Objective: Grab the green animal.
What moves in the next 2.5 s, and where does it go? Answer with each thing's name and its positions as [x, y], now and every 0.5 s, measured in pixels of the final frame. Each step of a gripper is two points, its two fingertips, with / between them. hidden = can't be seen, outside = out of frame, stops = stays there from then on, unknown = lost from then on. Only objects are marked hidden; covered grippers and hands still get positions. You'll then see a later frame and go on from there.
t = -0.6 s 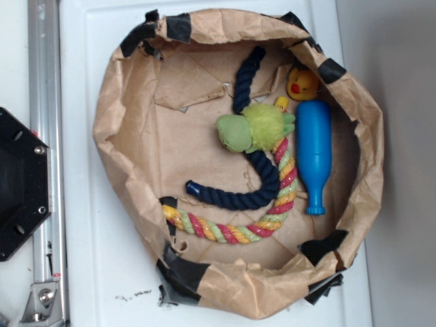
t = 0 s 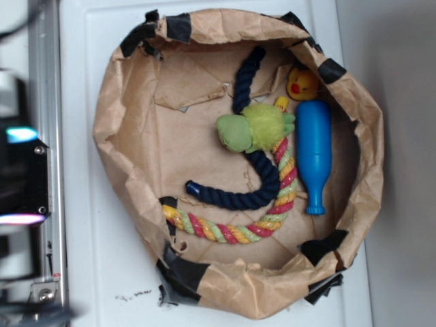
green plush animal: [255, 128] [255, 128] [260, 125] [267, 121] hidden hidden
navy blue rope: [247, 146] [247, 146] [248, 141] [252, 135] [251, 139] [249, 144]
robot's right gripper: [20, 113]/[30, 226] [209, 79]/[211, 157] [238, 70]/[245, 131] [267, 88]/[275, 133] [241, 84]/[242, 135] [191, 82]/[197, 146]

